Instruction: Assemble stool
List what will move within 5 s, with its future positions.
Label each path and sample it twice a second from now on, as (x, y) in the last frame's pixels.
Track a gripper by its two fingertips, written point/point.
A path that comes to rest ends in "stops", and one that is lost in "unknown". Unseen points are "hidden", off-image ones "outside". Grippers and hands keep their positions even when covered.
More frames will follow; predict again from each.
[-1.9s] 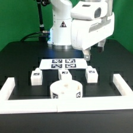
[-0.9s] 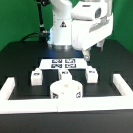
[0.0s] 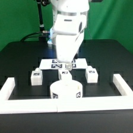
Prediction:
round white stool seat: (66, 91) (67, 91) (68, 92) (69, 92) (69, 92) (74, 92) (84, 92) (101, 91) (106, 91) stops
white stool leg: (65, 76) hidden hidden hidden hidden hidden (63, 79) stops
gripper: (69, 69)/(74, 60) (64, 81)/(70, 72) (67, 89)/(73, 78) (69, 93)/(75, 82) (71, 91)/(74, 85) (71, 90)/(74, 85) (81, 90)/(83, 85) (102, 90)/(103, 84) (106, 89)/(106, 83) (105, 92)/(106, 80) (105, 92)/(106, 80)

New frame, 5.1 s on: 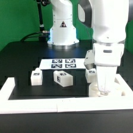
white stool leg: (92, 75) (92, 75) (92, 75) (92, 75) (92, 75) (92, 75) (92, 75) (92, 75) (93, 75) (94, 75) (96, 69)
gripper: (105, 92)/(106, 80) (105, 81)/(110, 71) (104, 81)/(115, 72) (92, 76)/(110, 71) (93, 75)/(113, 72) (87, 74)/(107, 71) (83, 73)/(102, 70) (83, 75)/(102, 72) (85, 75)/(104, 73) (89, 74)/(100, 73) (90, 74)/(100, 73)

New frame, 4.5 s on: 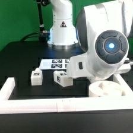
white stool leg: (94, 75) (96, 69) (98, 63) (102, 66) (107, 60) (113, 57) (117, 58) (115, 72) (117, 73) (116, 77) (116, 79)
gripper: (89, 74)/(100, 73) (90, 74)/(100, 73) (94, 61)/(104, 59) (95, 66)/(106, 64) (103, 53)/(114, 51) (105, 56)/(117, 54) (110, 52)/(122, 51) (107, 66)/(118, 65) (109, 67)/(120, 65) (109, 71)/(120, 70) (109, 74)/(120, 72)

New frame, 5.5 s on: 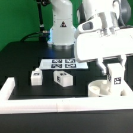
white stool leg: (116, 79) (115, 80) (115, 80) (115, 80) (115, 80) (115, 80) (115, 80) (115, 80) (114, 79) (118, 79) (119, 79)
gripper: (108, 74)/(119, 73) (104, 76)/(122, 73) (103, 76)/(124, 73) (103, 76)/(124, 73) (106, 78)/(128, 74) (105, 78)/(128, 74) (103, 74)/(127, 73) (101, 78)/(122, 76) (107, 77)/(119, 77) (111, 76)/(121, 78) (114, 76)/(119, 79)

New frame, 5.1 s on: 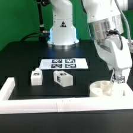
gripper: (115, 76)/(118, 79) (118, 76)/(117, 80) (121, 76)/(117, 81) (122, 67)/(121, 75) (120, 63)/(131, 68) (118, 64)/outside (115, 67)/outside (115, 71)/outside (116, 74)/(129, 67) (115, 80)/(128, 72) (117, 77)/(127, 74)

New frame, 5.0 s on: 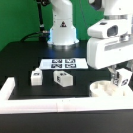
white stool leg: (121, 81) (119, 81) (117, 81) (116, 81) (116, 80) (112, 79) stops
gripper: (117, 77)/(127, 74) (114, 77)/(126, 76) (111, 75)/(123, 77) (111, 75)/(120, 78) (117, 73)/(117, 78) (121, 73)/(119, 78) (117, 67)/(124, 75) (113, 67)/(129, 72) (110, 66)/outside (107, 69)/(131, 66) (107, 73)/(125, 66)

